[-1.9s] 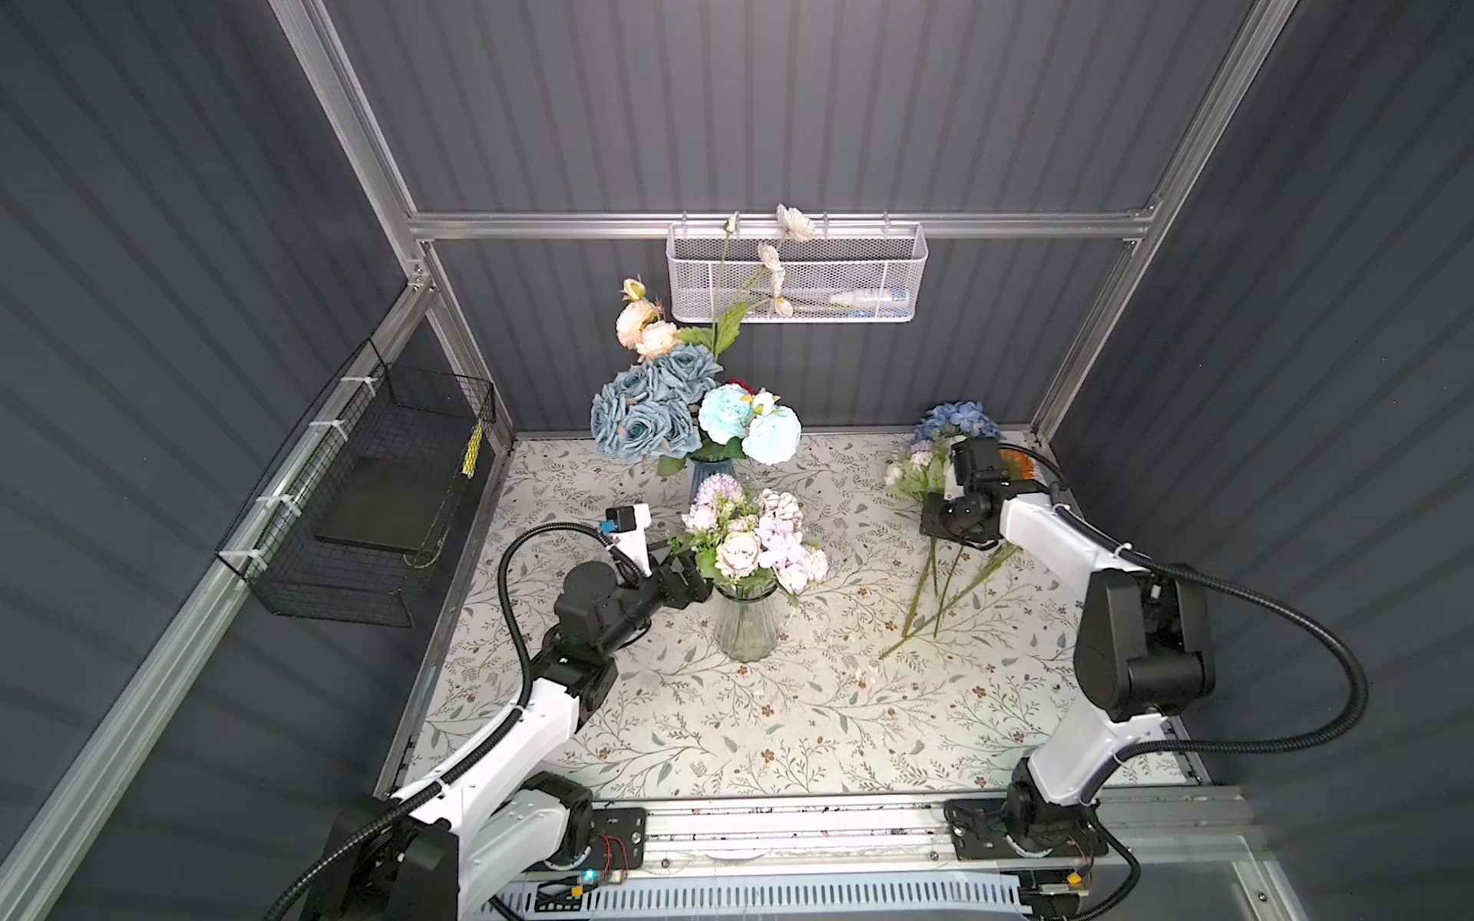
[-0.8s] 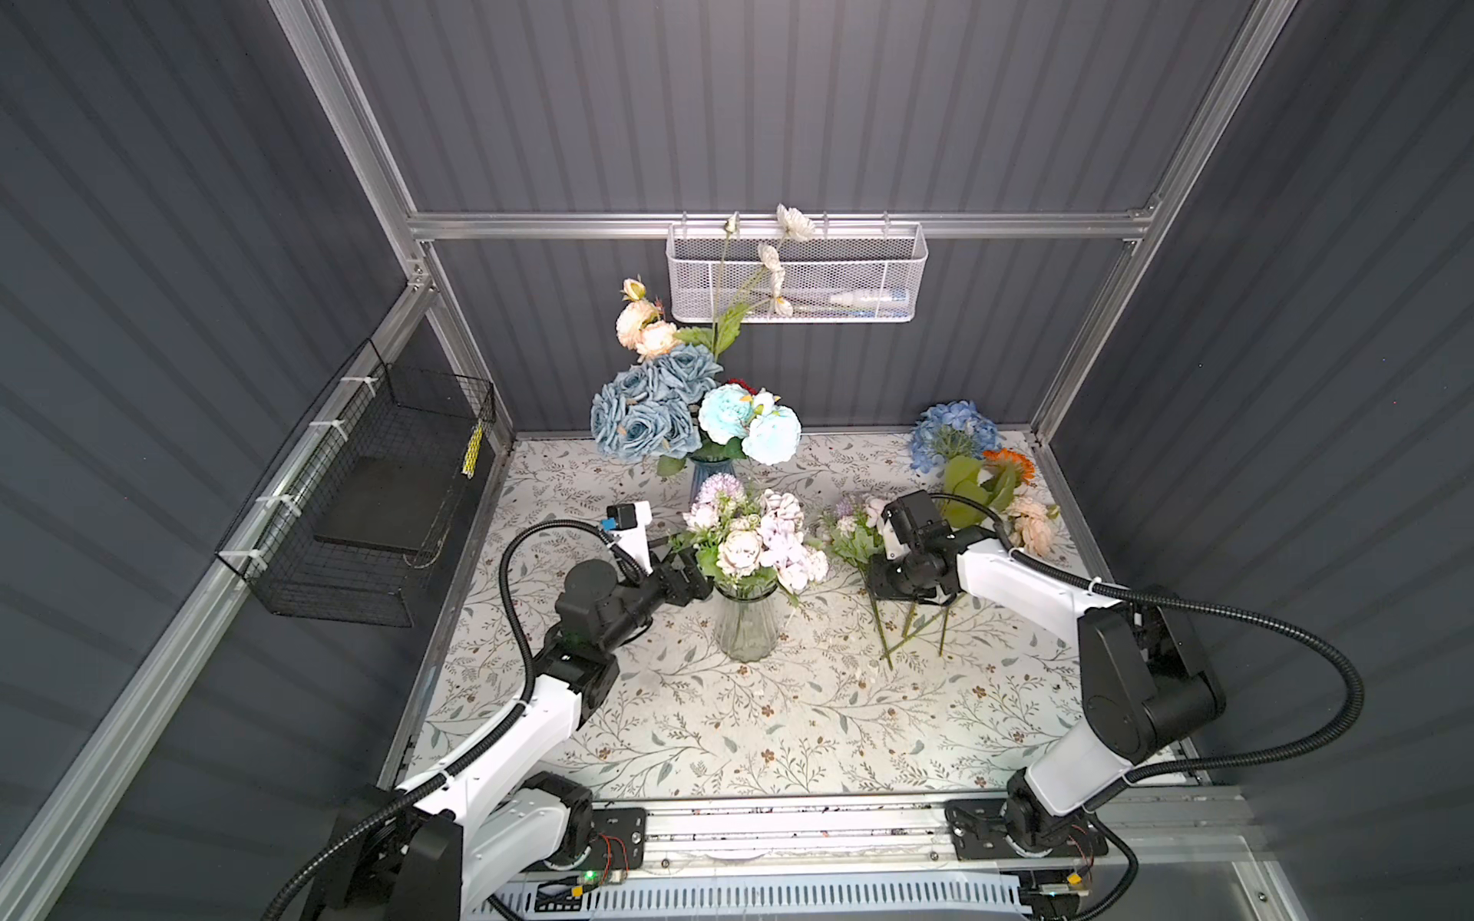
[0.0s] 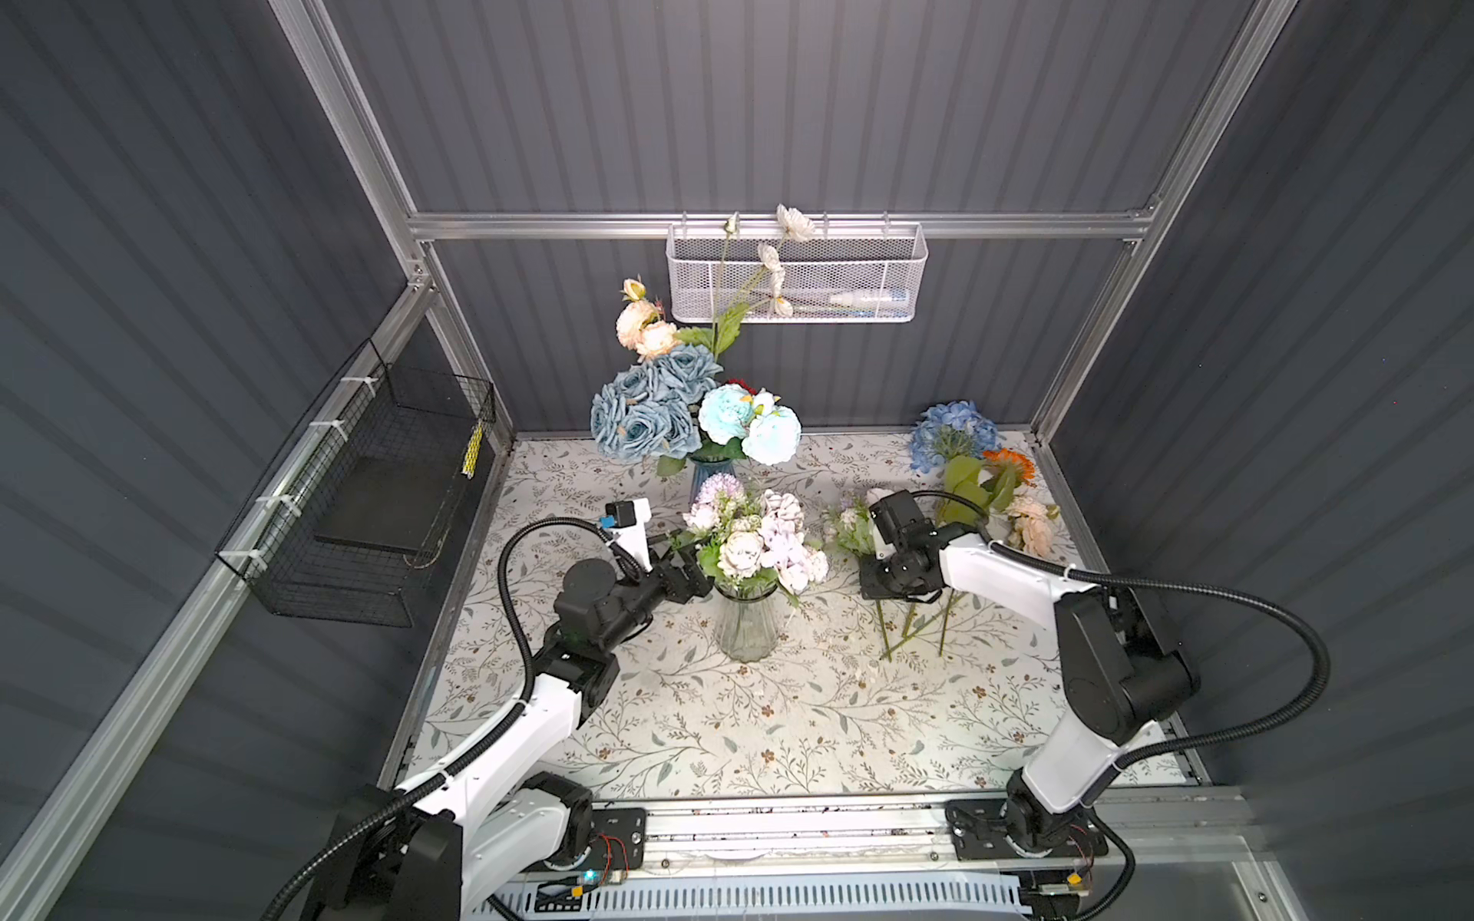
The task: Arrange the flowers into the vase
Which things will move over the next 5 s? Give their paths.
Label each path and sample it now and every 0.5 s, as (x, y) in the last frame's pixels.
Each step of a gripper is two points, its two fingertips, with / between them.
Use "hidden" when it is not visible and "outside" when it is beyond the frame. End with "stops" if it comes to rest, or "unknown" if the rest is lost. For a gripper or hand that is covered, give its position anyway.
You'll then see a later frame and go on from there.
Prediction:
lilac and white bouquet: (868, 543) (919, 444) (887, 405) (745, 498) (684, 539) (672, 560) (672, 571) (674, 557) (679, 554) (688, 568) (699, 577)
robot's left gripper: (684, 532)/(724, 537) (685, 532)/(725, 537) (687, 529)/(727, 532) (691, 520)/(730, 523) (695, 521)/(733, 524) (694, 520)/(733, 523) (664, 539)/(711, 543) (659, 575)/(708, 580) (660, 583)/(709, 590) (657, 598)/(706, 604) (654, 600)/(705, 602)
robot's right gripper: (871, 585)/(873, 585) (908, 515)/(911, 515) (849, 490)/(851, 487) (718, 585)/(718, 581) (699, 581)/(700, 577) (699, 587)/(700, 583) (701, 592)/(702, 589) (713, 579)/(715, 571) (714, 586)/(729, 553) (733, 595)/(755, 551) (751, 591)/(775, 549)

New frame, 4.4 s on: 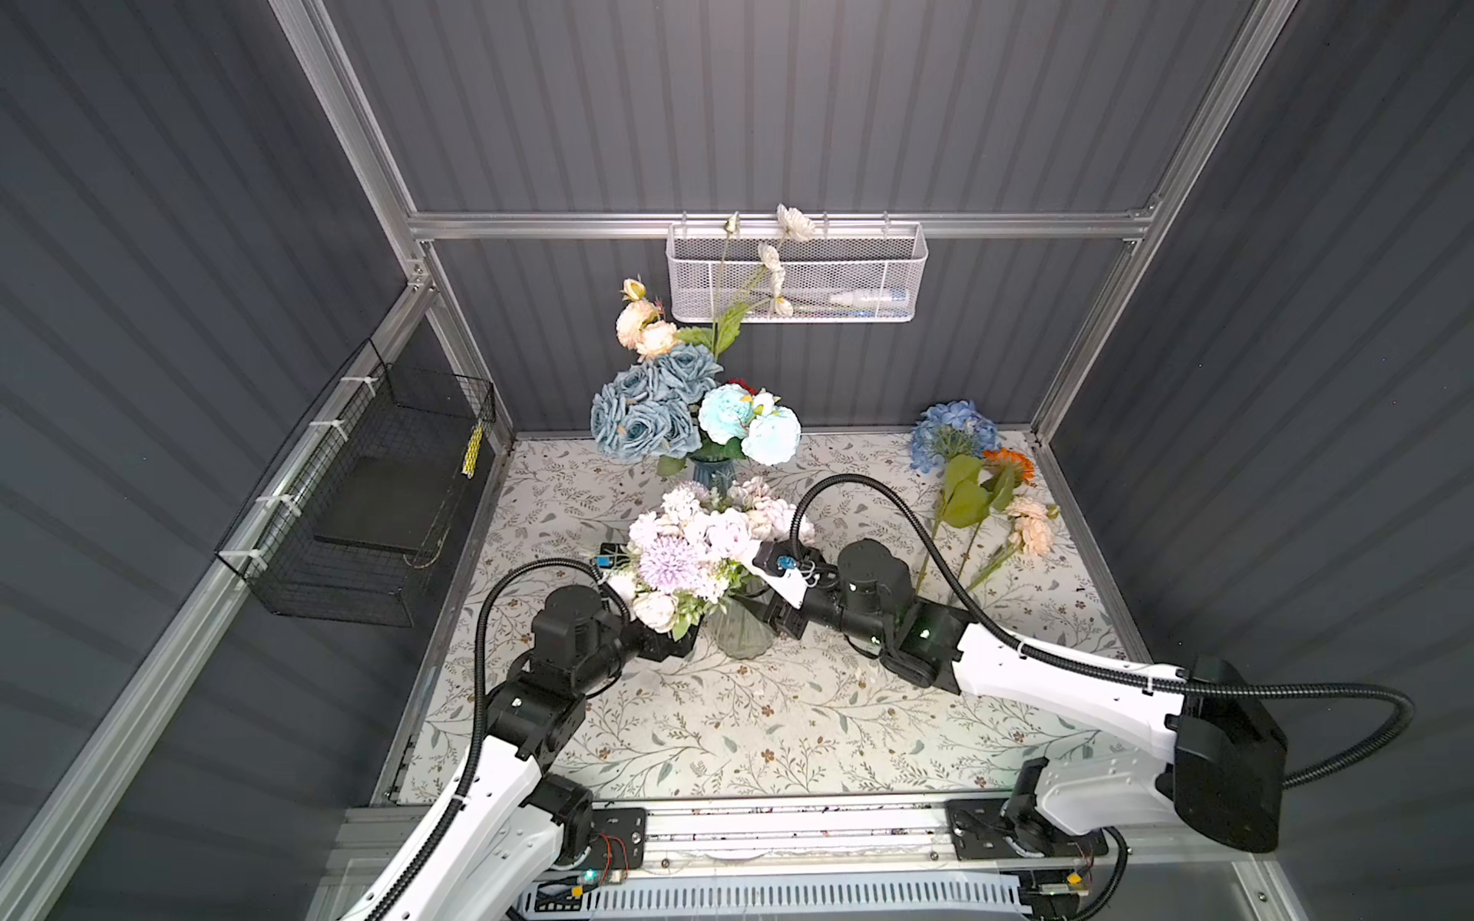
lilac and white bouquet: (686, 566) (697, 575) (708, 583) (719, 592) (712, 589) (709, 587) (709, 587) (707, 585) (691, 577) (692, 576) (710, 578)
robot's left gripper: (659, 594)/(708, 602) (654, 600)/(705, 602) (662, 589)/(711, 595) (675, 584)/(721, 596) (654, 577)/(706, 577) (637, 576)/(693, 570) (616, 580)/(676, 572) (595, 586)/(654, 569) (622, 573)/(675, 557) (628, 593)/(680, 588) (653, 586)/(701, 593)
robot's right gripper: (730, 594)/(752, 550) (748, 592)/(772, 550) (769, 584)/(800, 547) (751, 558)/(785, 525) (748, 536)/(779, 506) (751, 533)/(780, 504) (792, 532)/(828, 501) (799, 607)/(822, 572) (733, 611)/(754, 574) (727, 544)/(742, 527) (732, 546)/(748, 531)

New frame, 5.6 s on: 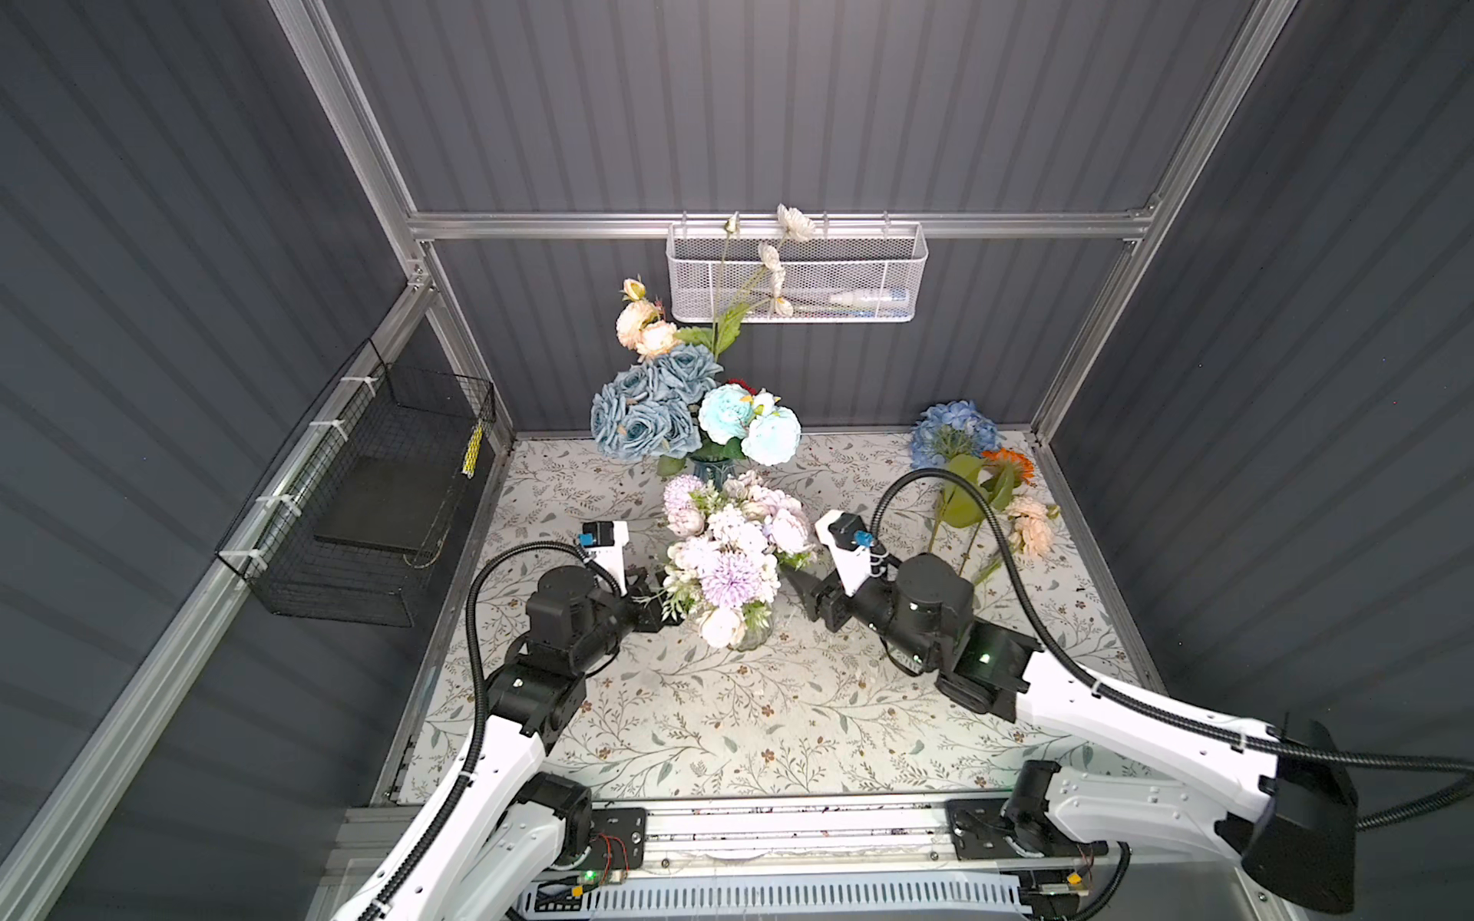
lilac and white bouquet: (723, 578) (723, 580) (723, 580) (723, 580) (723, 580) (724, 580) (737, 573) (742, 543) (728, 527) (721, 523) (716, 523)
blue hydrangea: (951, 472) (951, 472) (951, 472) (951, 472) (955, 464) (977, 419) (979, 387) (944, 352) (963, 315) (962, 290) (855, 326)
robot's left gripper: (648, 571)/(697, 570) (626, 572)/(678, 563) (624, 596)/(676, 588) (635, 605)/(687, 607) (644, 604)/(695, 611) (688, 623)/(737, 639) (706, 595)/(761, 611) (696, 561)/(755, 571) (679, 548)/(741, 553) stops
robot's right gripper: (783, 563)/(817, 533) (888, 531)/(929, 525) (927, 536)/(959, 549) (923, 536)/(944, 549) (927, 539)/(930, 541) (940, 514)/(943, 516) (932, 511)/(935, 512) (902, 512)/(904, 512) (873, 506)/(875, 505) (823, 483)/(825, 480) (779, 501)/(781, 498)

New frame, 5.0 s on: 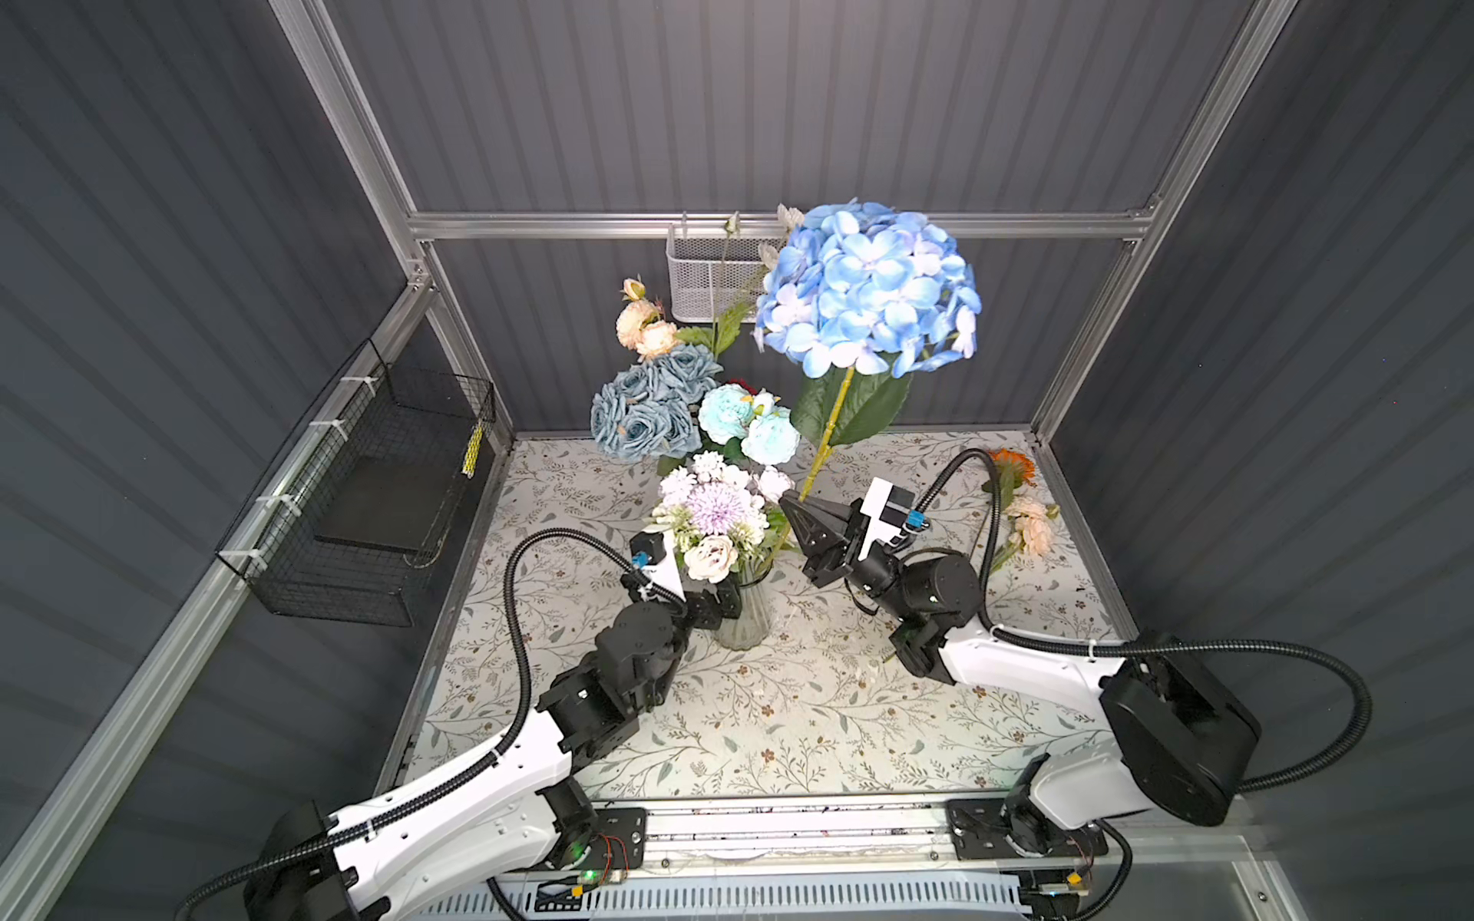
blue hydrangea: (859, 322) (799, 376) (797, 470) (855, 515) (863, 522) (862, 544) (848, 554) stops
robot's right gripper: (781, 499)/(783, 496) (766, 532)/(768, 529) (763, 559)/(770, 548) (779, 563)/(792, 543) (805, 591)/(825, 567) (864, 582)/(897, 575) (956, 524)/(987, 540) (973, 518)/(995, 534) (968, 516)/(985, 530) (970, 527)/(975, 531) (980, 530)/(981, 531)

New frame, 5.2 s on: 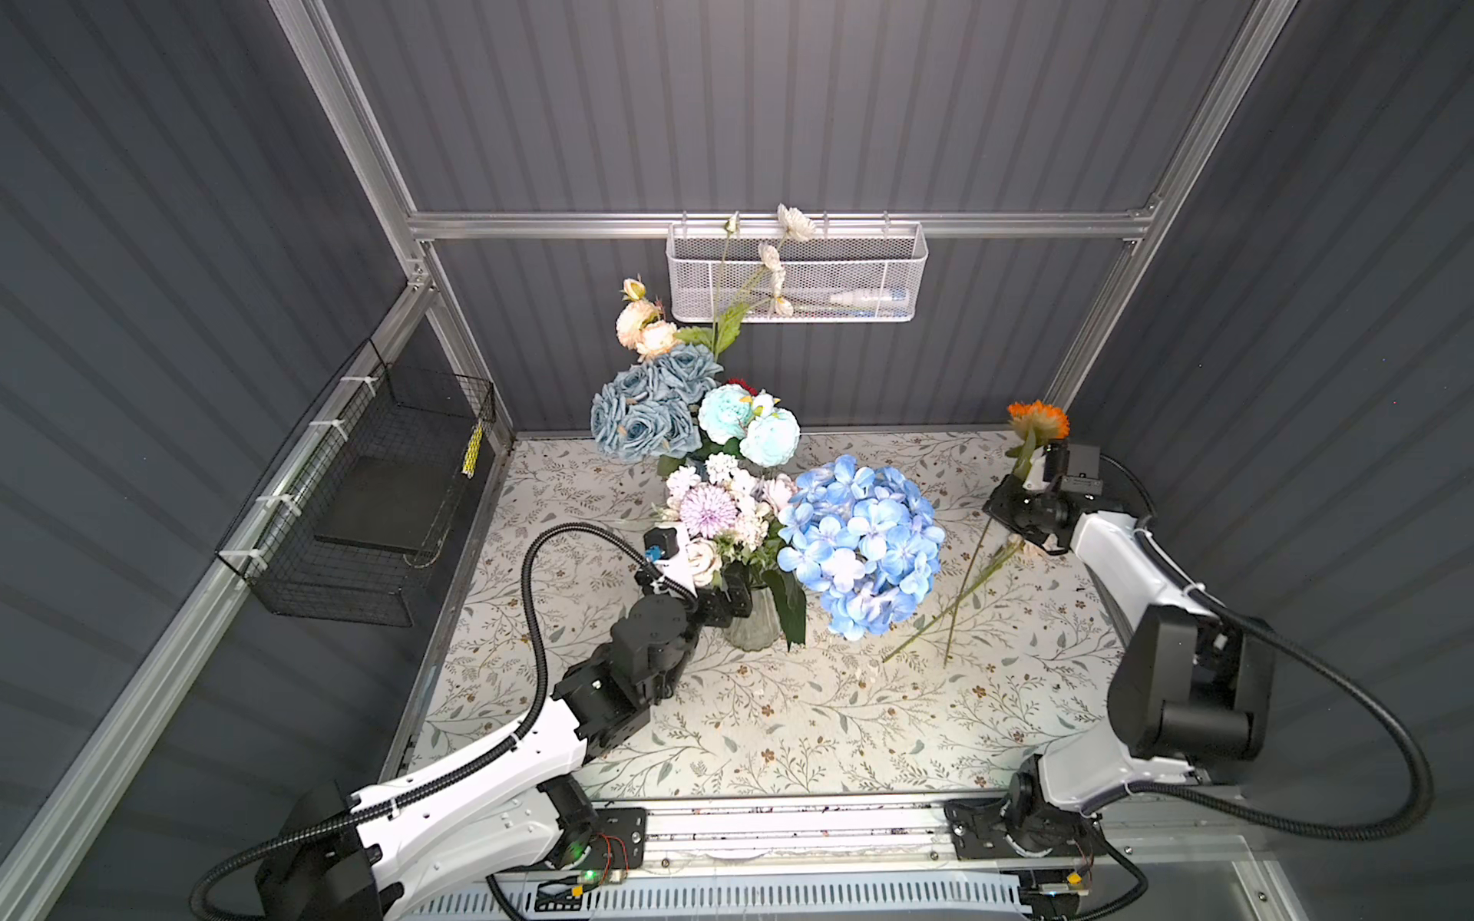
blue hydrangea: (850, 553) (838, 557) (825, 561) (808, 565) (813, 550) (849, 525) (847, 530) (851, 529) (868, 513) (871, 508) (876, 501)
orange sunflower: (1020, 465) (985, 432) (950, 399) (896, 383) (800, 436) (734, 471) (686, 478) (699, 478) (751, 433) (742, 455) (745, 477)
robot's right gripper: (990, 505)/(992, 506) (991, 439)/(993, 439) (981, 438)/(982, 437) (814, 516)/(814, 513) (767, 575)/(768, 571) (727, 576)/(728, 572) (692, 538)/(693, 534) (702, 526)/(704, 523) (740, 506)/(743, 503) (743, 527)/(745, 525) (763, 540)/(765, 538)

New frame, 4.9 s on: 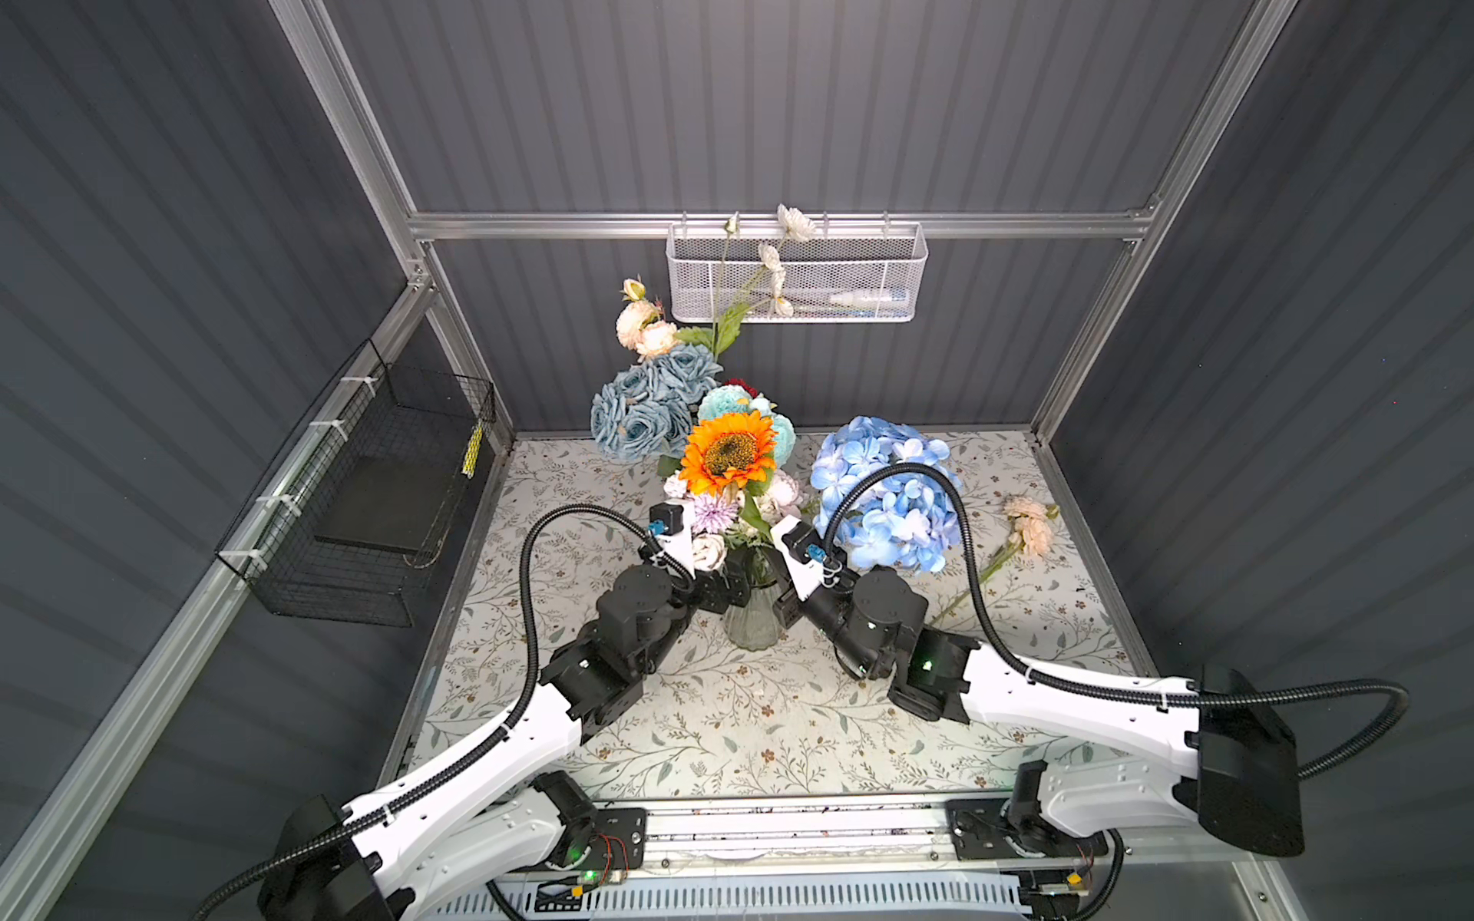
blue hydrangea: (873, 504) (889, 490) (891, 499) (889, 497) (889, 505) (877, 534) stops
orange sunflower: (735, 472) (788, 495) (801, 507) (799, 508) (794, 517) (781, 520) stops
robot's right gripper: (759, 539)/(761, 537) (768, 553)/(786, 540) (786, 571)/(816, 544) (834, 539)/(871, 506) (946, 522)/(988, 507) (970, 519)/(1013, 530) (981, 574)/(1010, 597) (984, 554)/(1008, 570) (985, 569)/(1007, 583) (993, 575)/(995, 577) (998, 552)/(1000, 554)

